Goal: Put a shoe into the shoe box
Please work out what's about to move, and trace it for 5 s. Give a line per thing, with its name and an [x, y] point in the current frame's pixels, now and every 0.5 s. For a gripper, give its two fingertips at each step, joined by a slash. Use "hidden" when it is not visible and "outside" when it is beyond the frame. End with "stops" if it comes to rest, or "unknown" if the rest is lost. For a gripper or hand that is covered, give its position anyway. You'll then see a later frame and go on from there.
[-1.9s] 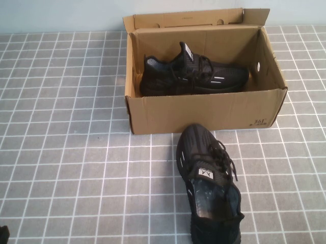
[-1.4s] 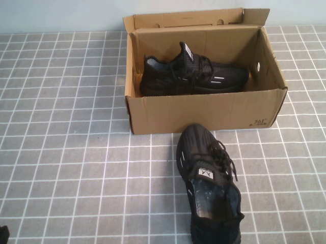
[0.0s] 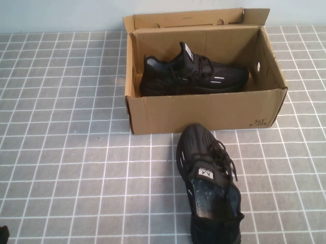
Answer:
black sneaker: [210, 186] [210, 186] [210, 186] [210, 186] [212, 184] [224, 174] [237, 164] [238, 162] [233, 165] [230, 157] [234, 107]
robot's left gripper: [3, 231]/[3, 231] [3, 231]/[3, 231] [3, 231]/[3, 231] [3, 231]/[3, 231] [3, 231]/[3, 231] [3, 231]/[3, 231] [3, 231]/[3, 231] [3, 231]/[3, 231] [3, 231]/[3, 231] outside [17, 184]/[17, 184]
robot's right gripper: outside outside [250, 157]/[250, 157] [210, 177]/[219, 157] [209, 170]/[214, 145] [207, 163]/[210, 149] [230, 129]/[230, 128] [257, 100]/[257, 99] [242, 101]/[243, 101] [239, 104]/[240, 103] [243, 55]/[244, 54]

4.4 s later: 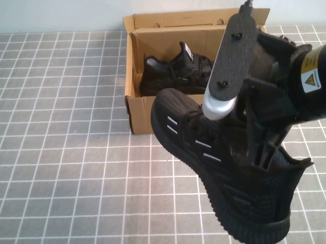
black sneaker: [229, 167] [233, 117] [232, 80] [220, 72] [210, 77] [211, 76] [211, 77] [211, 77] [211, 77] [209, 76] [207, 75]
robot's left gripper: outside [13, 194]/[13, 194] [50, 151]/[50, 151] [91, 119]/[91, 119] [117, 50]/[117, 50] [124, 8]/[124, 8] [162, 37]/[162, 37] [167, 42]/[171, 52] [172, 31]/[177, 61] [183, 49]/[186, 77] [184, 49]/[186, 78]
robot's right gripper: [239, 104]/[240, 104] [239, 72]/[240, 71] [254, 19]/[255, 18] [233, 7]/[233, 6] [220, 22]/[221, 21] [209, 23]/[209, 23] [216, 29]/[216, 28] [214, 26]/[214, 25] [213, 26]/[213, 25] [209, 27]/[209, 26] [208, 27]/[208, 26]

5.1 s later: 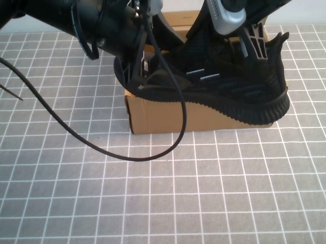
black sneaker: [206, 75] [211, 74] [214, 72] [215, 69] [216, 66] [206, 49] [200, 40] [209, 59] [213, 67] [214, 71] [215, 52]
robot's left gripper: [183, 49]/[186, 77] [178, 41]/[182, 72] [188, 50]/[192, 78] [191, 56]/[195, 74] [192, 67]/[192, 68] [186, 63]/[187, 64] [184, 28]/[184, 30] [195, 50]/[195, 52] [199, 64]/[199, 65] [198, 73]/[198, 74] [201, 49]/[201, 50]
robot's right gripper: [206, 27]/[206, 26] [207, 31]/[207, 30] [209, 30]/[209, 29] [209, 30]/[209, 29] [212, 34]/[211, 27] outside outside outside outside outside outside

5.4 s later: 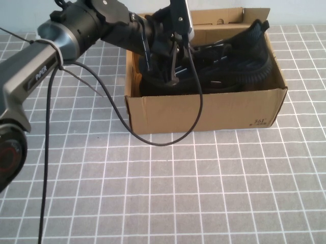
black sneaker: [208, 60] [211, 79] [210, 80] [209, 83] [208, 86] [207, 91] stops
robot's left gripper: [195, 54]/[195, 55] [204, 70]/[204, 71] [202, 73]/[202, 74] [202, 81]/[203, 82] [203, 85]/[203, 86] [202, 73]/[206, 89] [197, 4]/[207, 23] outside [84, 10]/[84, 10] [18, 157]/[18, 157] [34, 205]/[34, 205]

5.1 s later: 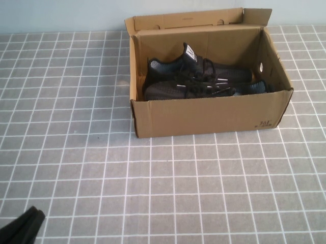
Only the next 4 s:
robot's left gripper: [38, 209]/[38, 209] [44, 214]/[44, 214] [44, 214]/[44, 214] [44, 214]/[44, 214] [44, 214]/[44, 214] [44, 214]/[44, 214] [3, 200]/[3, 200] [13, 231]/[13, 231] [13, 231]/[13, 231]

